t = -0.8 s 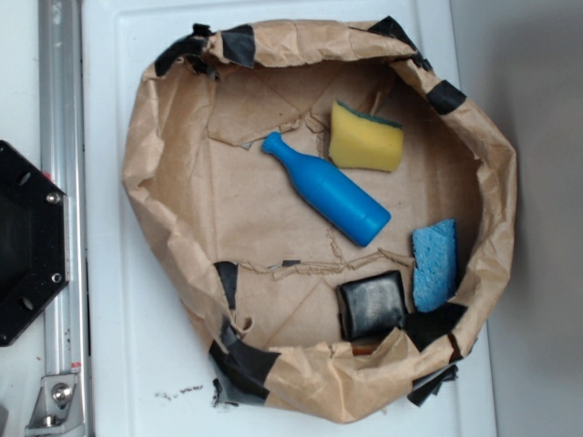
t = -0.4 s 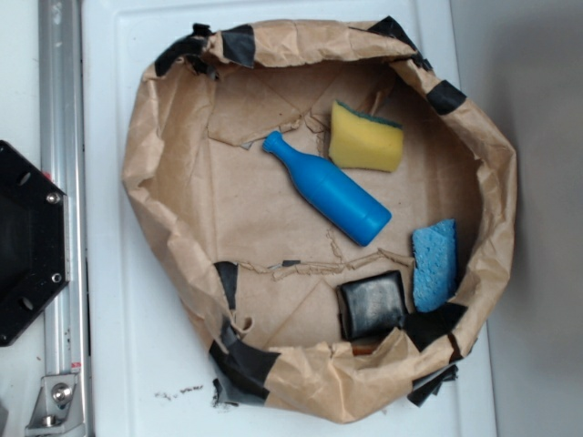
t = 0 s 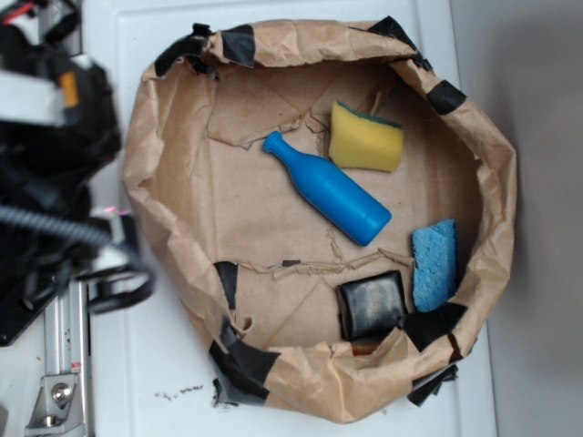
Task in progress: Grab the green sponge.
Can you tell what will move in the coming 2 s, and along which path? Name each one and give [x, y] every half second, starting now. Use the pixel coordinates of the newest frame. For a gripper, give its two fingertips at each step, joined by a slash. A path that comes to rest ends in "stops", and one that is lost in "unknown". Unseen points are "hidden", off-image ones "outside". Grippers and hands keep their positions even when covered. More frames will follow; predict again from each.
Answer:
yellow and green sponge: [366, 137] [366, 137] [369, 137] [359, 158] [349, 178]
black robot gripper: [41, 164]/[105, 159] [231, 134]/[295, 143] [339, 130]/[396, 143] [332, 150]/[385, 163] [325, 170]/[374, 183]

